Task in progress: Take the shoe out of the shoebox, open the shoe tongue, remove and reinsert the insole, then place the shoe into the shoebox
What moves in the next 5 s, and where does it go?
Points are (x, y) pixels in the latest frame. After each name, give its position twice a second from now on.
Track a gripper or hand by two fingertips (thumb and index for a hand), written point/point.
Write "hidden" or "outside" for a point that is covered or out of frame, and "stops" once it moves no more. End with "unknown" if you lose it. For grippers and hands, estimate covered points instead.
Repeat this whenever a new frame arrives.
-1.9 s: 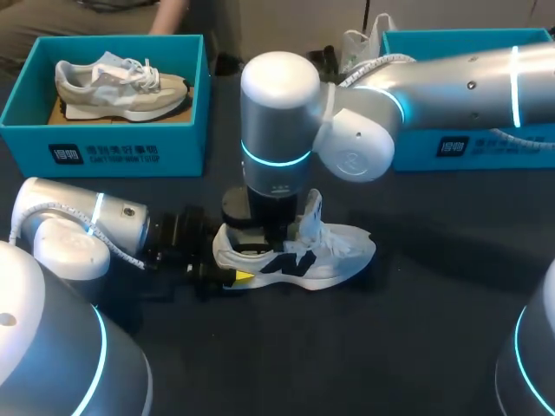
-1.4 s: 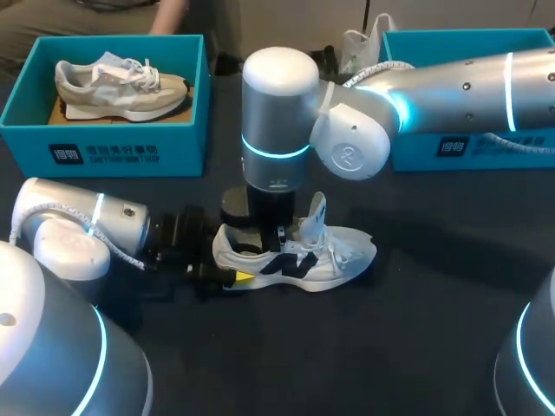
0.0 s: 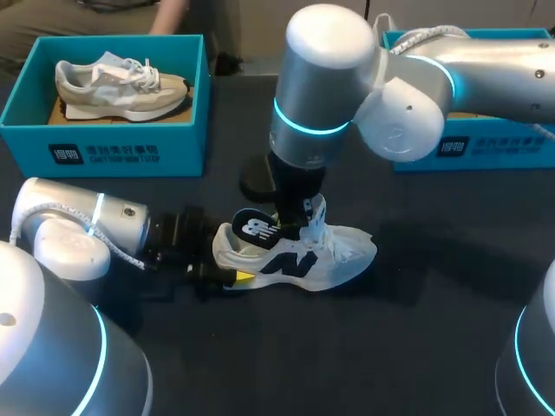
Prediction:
black insole: (294, 243) (277, 234) (265, 232) (262, 231) stops
human hand: outside outside outside outside outside (144, 36)/(146, 47) (143, 31)/(143, 41) (142, 24)/(140, 34) (141, 19)/(137, 29) (139, 18)/(134, 28) (136, 18)/(131, 27)
robot's right gripper: (283, 225)/(283, 225) (263, 214)/(263, 214) (246, 214)/(244, 211) (267, 223)/(252, 199) (273, 223)/(255, 197) (264, 217)/(255, 194) (262, 228)/(260, 210) (250, 236)/(247, 221) (245, 235)/(243, 228) (242, 229)/(240, 224) (238, 230)/(235, 227)

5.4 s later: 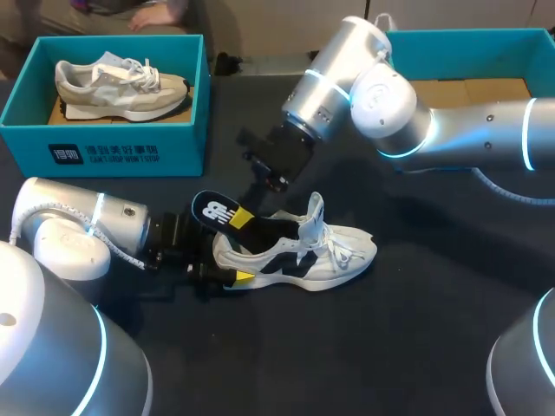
black insole: (259, 230) (248, 201) (239, 179) (238, 174) (222, 134) (224, 115) (232, 103) (241, 92) (258, 86) (276, 80) (283, 86)
robot's right gripper: (234, 227)/(234, 227) (221, 196)/(220, 195) (209, 161)/(209, 160) (211, 163)/(210, 162) (198, 110)/(197, 109) (202, 93)/(202, 92) (207, 80)/(206, 80) (227, 61)/(227, 61) (246, 43)/(246, 43) (249, 36)/(249, 36) (254, 39)/(255, 39)

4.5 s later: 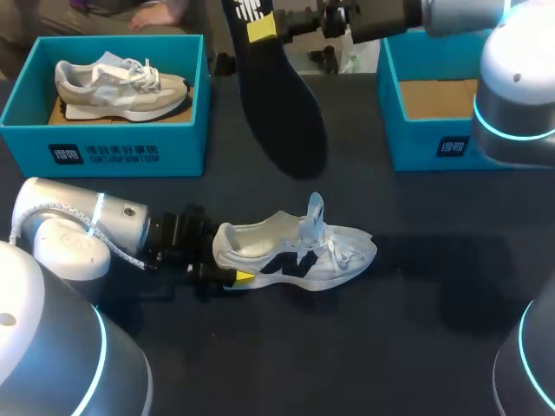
black insole: (276, 80) (283, 86) (287, 87) (301, 100) (306, 124) (306, 138) (307, 148) stops
robot's left gripper: (253, 245)/(253, 277) (253, 245)/(253, 277) (253, 245)/(253, 277) (253, 245)/(253, 277) (253, 245)/(253, 277) (253, 245)/(253, 277) (253, 245)/(252, 277) (252, 245)/(252, 277) (248, 238)/(248, 273) (240, 232)/(241, 268) (238, 228)/(240, 265)
robot's right gripper: (249, 36)/(249, 36) (254, 39)/(255, 39) (261, 42)/(261, 42) (284, 51)/(285, 52) (286, 77)/(286, 78) (283, 96)/(283, 96) (285, 105)/(286, 105) stops

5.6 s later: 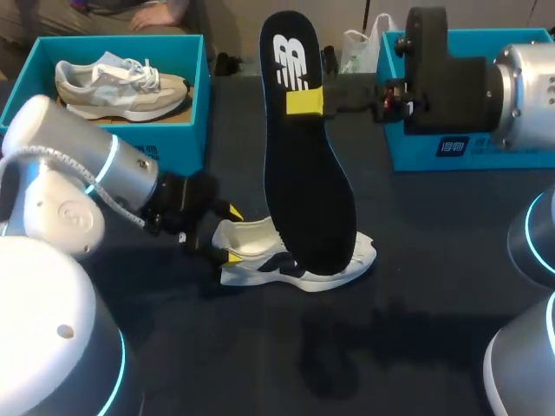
robot's left gripper: (239, 224)/(239, 261) (240, 221)/(238, 257) (238, 217)/(238, 253) (237, 213)/(236, 250) (242, 211)/(242, 249) (243, 209)/(242, 247) (252, 197)/(253, 235) (269, 199)/(272, 234) (281, 215)/(283, 239) (281, 231)/(282, 240) (279, 231)/(278, 233)

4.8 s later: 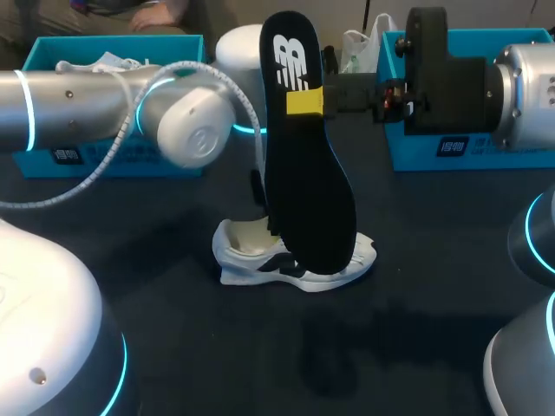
white sneaker with black logo: (294, 252) (281, 233) (262, 226) (256, 222) (255, 221) (271, 220) (295, 223) (293, 236) (291, 245) stops
robot's left gripper: (281, 239)/(281, 240) (275, 219)/(274, 220) (269, 215)/(268, 215) (269, 211)/(268, 211) (268, 212)/(266, 212) (287, 206)/(285, 206) (307, 213)/(305, 213) (305, 230)/(304, 229) (310, 238)/(300, 236) (334, 216)/(292, 212) (344, 183)/(297, 183)

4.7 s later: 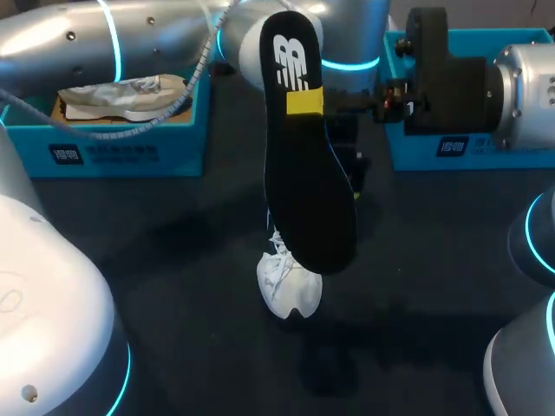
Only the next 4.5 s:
black insole: (308, 148) (315, 133) (349, 120) (372, 118) (395, 116) (382, 115) (370, 114) (358, 114) (342, 114) (326, 114)
robot's left gripper: (344, 204)/(299, 201) (341, 172)/(294, 173) (326, 146)/(280, 154) (310, 119)/(270, 141) (293, 105)/(261, 136) (276, 94)/(256, 129) (267, 100)/(250, 136) (267, 100)/(250, 136) (275, 100)/(265, 138) (289, 96)/(284, 135)
robot's right gripper: (287, 106)/(287, 106) (302, 86)/(302, 87) (345, 68)/(345, 69) (386, 68)/(386, 70) (392, 70)/(392, 71) (377, 63)/(377, 65) (373, 73)/(373, 75) (352, 74)/(352, 75) (345, 72)/(345, 73) (327, 78)/(327, 79)

